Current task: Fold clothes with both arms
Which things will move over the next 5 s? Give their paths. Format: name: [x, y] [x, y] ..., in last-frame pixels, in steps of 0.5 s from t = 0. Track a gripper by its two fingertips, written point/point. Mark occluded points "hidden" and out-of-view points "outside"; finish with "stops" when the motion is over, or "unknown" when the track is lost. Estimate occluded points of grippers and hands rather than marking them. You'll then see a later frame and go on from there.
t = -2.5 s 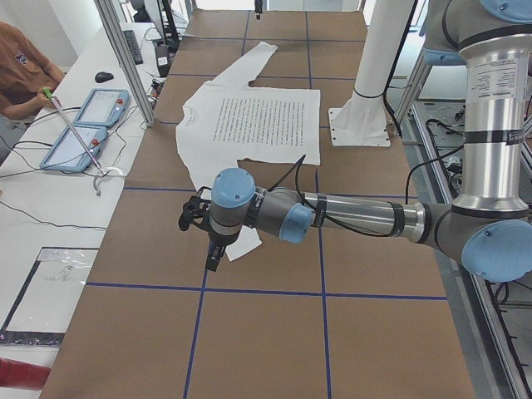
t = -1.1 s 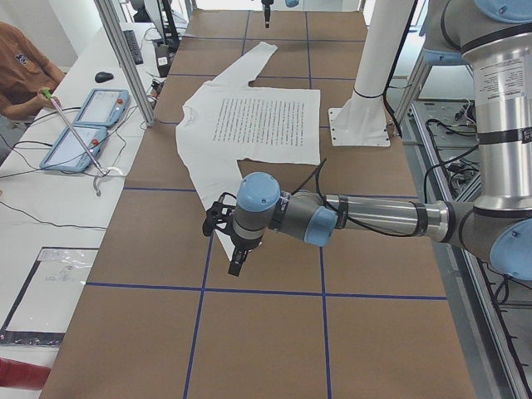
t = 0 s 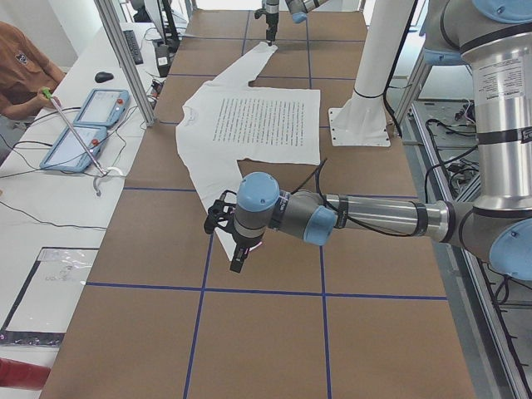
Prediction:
robot's left gripper: [237, 266]/[248, 239] [238, 264]/[248, 237] [238, 262]/[248, 235] [238, 261]/[249, 234] [239, 262]/[249, 235] [239, 260]/[250, 233] [242, 253]/[253, 226] [243, 249]/[255, 223] stops
robot's right gripper: [271, 46]/[274, 42] [265, 48]/[268, 43] [264, 47]/[268, 42] [265, 46]/[268, 42] [265, 45]/[266, 44] [265, 42]/[265, 42] [258, 42]/[258, 42] [239, 60]/[240, 60] [225, 101]/[225, 101] [226, 125]/[226, 125] [227, 131]/[227, 131]

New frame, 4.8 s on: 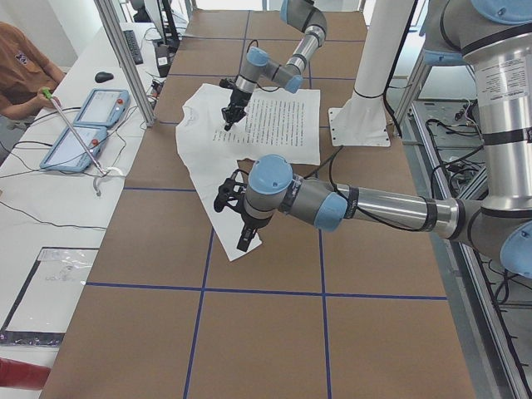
robot's left gripper: [243, 245]/[255, 218] [244, 246]/[256, 219] [248, 259]/[257, 232] [242, 265]/[247, 238] [240, 259]/[244, 235] [238, 257]/[242, 236] [235, 259]/[238, 239] [235, 260]/[238, 242] [236, 257]/[237, 246] [232, 233]/[232, 232] [224, 169]/[224, 169]
robot's right gripper: [227, 130]/[227, 130] [228, 133]/[228, 133] [224, 133]/[234, 133] [226, 117]/[240, 118] [232, 84]/[244, 86] [235, 76]/[247, 78] [235, 76]/[247, 78] [235, 75]/[247, 77] [235, 76]/[247, 77] [236, 74]/[247, 76] [235, 53]/[245, 54]

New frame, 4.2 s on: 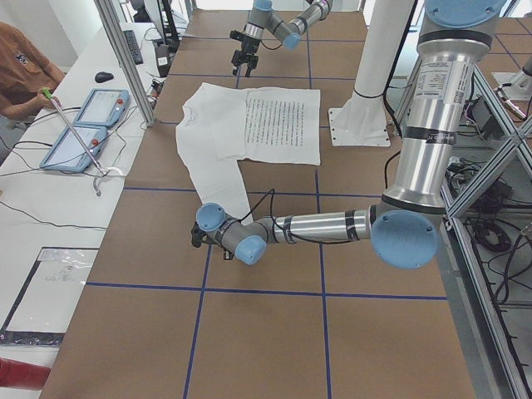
white printed long-sleeve shirt: [240, 143] [242, 137] [243, 131] [245, 127] [247, 124] stops
robot's left gripper: [236, 248]/[236, 248] [226, 207]/[226, 207] [231, 135]/[230, 135] [230, 84]/[230, 83] [237, 77]/[237, 77] [243, 81]/[243, 80] [245, 79]/[244, 78] [244, 79]/[243, 78] [250, 85]/[245, 74] [258, 91]/[253, 80] [261, 102]/[257, 88]
robot's right gripper: [235, 76]/[247, 78] [236, 67]/[247, 69] [235, 42]/[244, 43] [239, 35]/[248, 35] [242, 32]/[250, 31] [244, 31]/[252, 30] [245, 31]/[253, 30] [245, 31]/[253, 30] [246, 33]/[254, 32] [257, 47]/[266, 46] [283, 68]/[292, 66]

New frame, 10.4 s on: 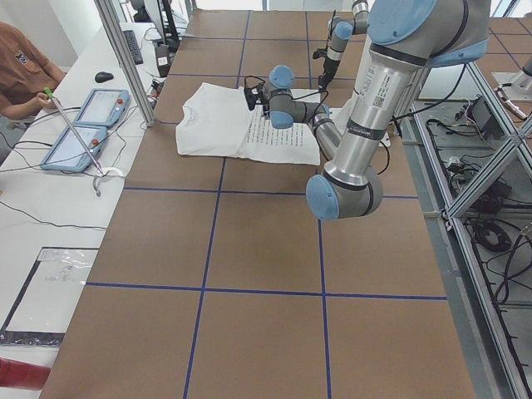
robot's left gripper: [263, 116]/[259, 100] [263, 116]/[259, 100] [263, 115]/[259, 100] [263, 115]/[259, 99] [263, 116]/[259, 100] [263, 117]/[259, 102] [263, 118]/[258, 102] [263, 118]/[258, 102] [263, 118]/[259, 102] [264, 118]/[259, 102] [275, 130]/[270, 115]

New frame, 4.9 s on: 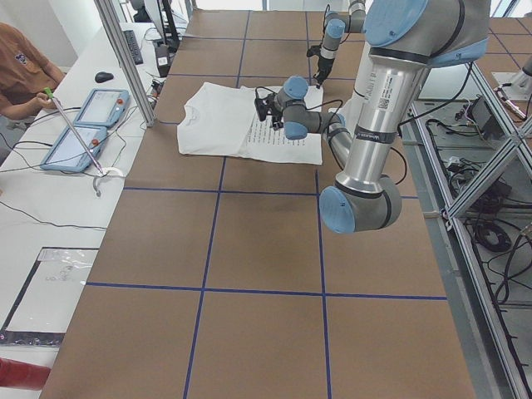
white printed long-sleeve shirt: [251, 122] [252, 122] [252, 121] [252, 121] [252, 121] [252, 120] [252, 120] [251, 119] [246, 119] [240, 120] [235, 121]
robot's left gripper: [272, 127]/[267, 112] [297, 155]/[291, 140] [309, 161]/[303, 148] [318, 163]/[312, 151] [321, 164]/[316, 154] [319, 159]/[319, 159] [326, 144]/[326, 144] [331, 122]/[331, 122] [290, 106]/[290, 106] [236, 117]/[236, 117] [207, 136]/[207, 136]
robot's right gripper: [319, 88]/[319, 88] [321, 86]/[321, 86] [320, 86]/[321, 86] [320, 86]/[320, 86] [320, 86]/[320, 86] [319, 86]/[319, 86] [320, 84]/[320, 83] [316, 76]/[317, 76] [287, 67]/[287, 67] [242, 67]/[243, 67] [221, 78]/[221, 78]

